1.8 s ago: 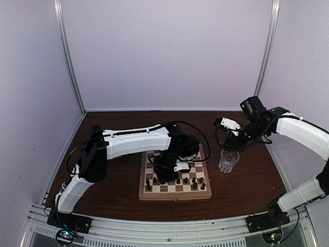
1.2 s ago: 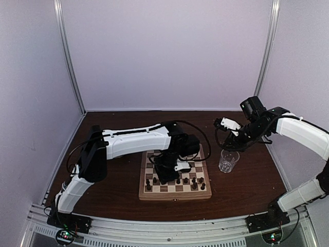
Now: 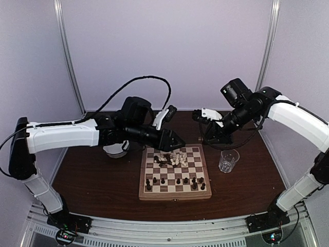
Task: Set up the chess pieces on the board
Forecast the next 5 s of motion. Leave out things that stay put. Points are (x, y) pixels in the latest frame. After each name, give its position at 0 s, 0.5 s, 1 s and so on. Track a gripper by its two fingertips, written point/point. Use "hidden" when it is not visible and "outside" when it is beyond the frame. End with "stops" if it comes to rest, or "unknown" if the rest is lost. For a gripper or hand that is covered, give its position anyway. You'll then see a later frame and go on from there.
dark knight: (202, 139) (195, 145) (192, 148) (194, 143) (194, 137) (193, 134) (192, 133) (191, 132) (184, 143) (173, 162) (161, 183)
left gripper: (185, 146)/(185, 143) (188, 145)/(189, 143) (192, 145)/(192, 143) (193, 143)/(193, 141) (193, 139)/(193, 137) (191, 136)/(191, 134) (191, 135)/(191, 133) (190, 135)/(190, 132) (169, 133)/(168, 131) (144, 133)/(144, 130) (129, 135)/(130, 132)
right gripper: (203, 139)/(203, 142) (196, 145)/(197, 148) (192, 148)/(193, 151) (195, 143)/(196, 146) (198, 134)/(199, 137) (197, 128)/(198, 131) (193, 129)/(195, 132) (192, 130)/(193, 133) (184, 141)/(185, 144) (173, 160)/(175, 162) (161, 182)/(163, 183)

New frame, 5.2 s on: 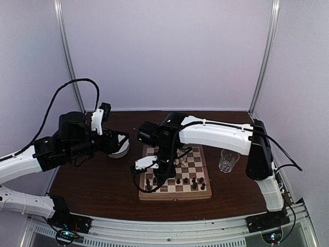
left gripper: (129, 137)/(130, 134) (129, 138)/(130, 135) (129, 141)/(130, 138) (130, 142)/(131, 139) (130, 142)/(131, 139) (131, 143)/(132, 140) (137, 145)/(138, 142) (144, 148)/(146, 145) (151, 151)/(152, 148) (149, 154)/(151, 152) (149, 155)/(151, 153)
right gripper: (157, 185)/(160, 186) (156, 186)/(159, 187) (155, 187)/(158, 188) (155, 188)/(158, 189) (154, 188)/(158, 189) (154, 189)/(157, 190) (159, 180)/(163, 181) (165, 170)/(169, 171) (168, 162)/(172, 163) (158, 165)/(163, 166) (156, 167)/(161, 168)

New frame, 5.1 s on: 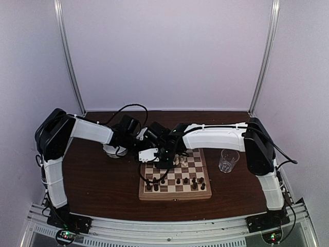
left gripper: (149, 155)/(151, 153) (149, 155)/(151, 153) (149, 155)/(151, 153) (149, 155)/(151, 153) (149, 155)/(151, 153) (149, 155)/(151, 153) (149, 153)/(151, 151) (150, 147)/(152, 145) (151, 141)/(152, 139) (149, 141)/(151, 139) (148, 143)/(149, 141)
right gripper: (156, 167)/(161, 168) (156, 166)/(161, 167) (155, 165)/(160, 166) (154, 163)/(159, 164) (155, 163)/(159, 164) (157, 164)/(161, 165) (162, 167)/(165, 167) (174, 175)/(177, 175) (187, 183)/(190, 182) (189, 189)/(192, 188) (184, 191)/(187, 190)

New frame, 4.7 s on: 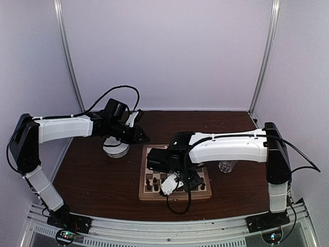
left gripper: (149, 142)/(150, 139) (148, 144)/(149, 142) (147, 142)/(148, 140) (146, 141)/(148, 139) (145, 139)/(146, 137) (143, 141)/(144, 139) (142, 144)/(143, 142) (142, 146)/(143, 144) (142, 147)/(143, 145) (143, 148)/(144, 146) (152, 157)/(154, 155)
right gripper: (185, 190)/(188, 189) (183, 191)/(187, 190) (183, 188)/(187, 187) (183, 185)/(188, 184) (187, 179)/(192, 179) (188, 180)/(192, 180) (184, 186)/(188, 186) (182, 186)/(185, 186) (179, 186)/(182, 187) (179, 185)/(183, 186) (188, 170)/(192, 171)

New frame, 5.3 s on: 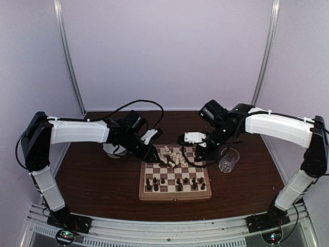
tall dark chess piece: (165, 165) (165, 165) hidden hidden hidden hidden hidden hidden hidden (170, 167) (169, 174)
slender dark chess piece: (168, 158) hidden hidden hidden hidden hidden hidden hidden hidden (168, 157) (169, 145)
left gripper: (158, 163)/(160, 161) (149, 164)/(151, 163) (142, 159)/(145, 157) (142, 159)/(144, 157) (143, 159)/(145, 157) (144, 159)/(146, 157) (144, 160)/(146, 157) (144, 160)/(146, 157) (143, 158)/(145, 156) (146, 155)/(147, 152) (157, 154)/(158, 151)
right gripper: (195, 160)/(198, 161) (167, 164)/(171, 165) (160, 166)/(164, 167) (160, 167)/(164, 168) (160, 166)/(164, 168) (161, 165)/(164, 166) (160, 165)/(164, 167) (161, 166)/(165, 167) (162, 159)/(165, 160) (162, 144)/(165, 145) (165, 135)/(167, 137)

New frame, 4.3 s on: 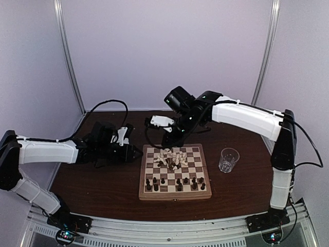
tall dark chess piece: (170, 165) (169, 172) (169, 179) (169, 185) stops
slender dark chess piece: (168, 161) (169, 149) (170, 137) (171, 127) (170, 127) (170, 127) (170, 127) (172, 130) (175, 139) (177, 144) (177, 144)
left gripper: (142, 155)/(143, 153) (153, 154)/(155, 151) (165, 153)/(166, 150) (175, 150)/(176, 147) (176, 138)/(178, 135) (174, 133)/(177, 130) (173, 130)/(175, 128) (174, 133)/(176, 131) (177, 144)/(178, 141) (179, 150)/(179, 147) (179, 151)/(179, 147)
right gripper: (161, 147)/(164, 148) (164, 138)/(166, 139) (166, 129)/(168, 131) (168, 122)/(169, 123) (166, 121)/(168, 123) (166, 121)/(168, 122) (167, 121)/(168, 123) (171, 125)/(173, 128) (180, 138)/(183, 141) (180, 146)/(183, 148) (175, 145)/(178, 147)

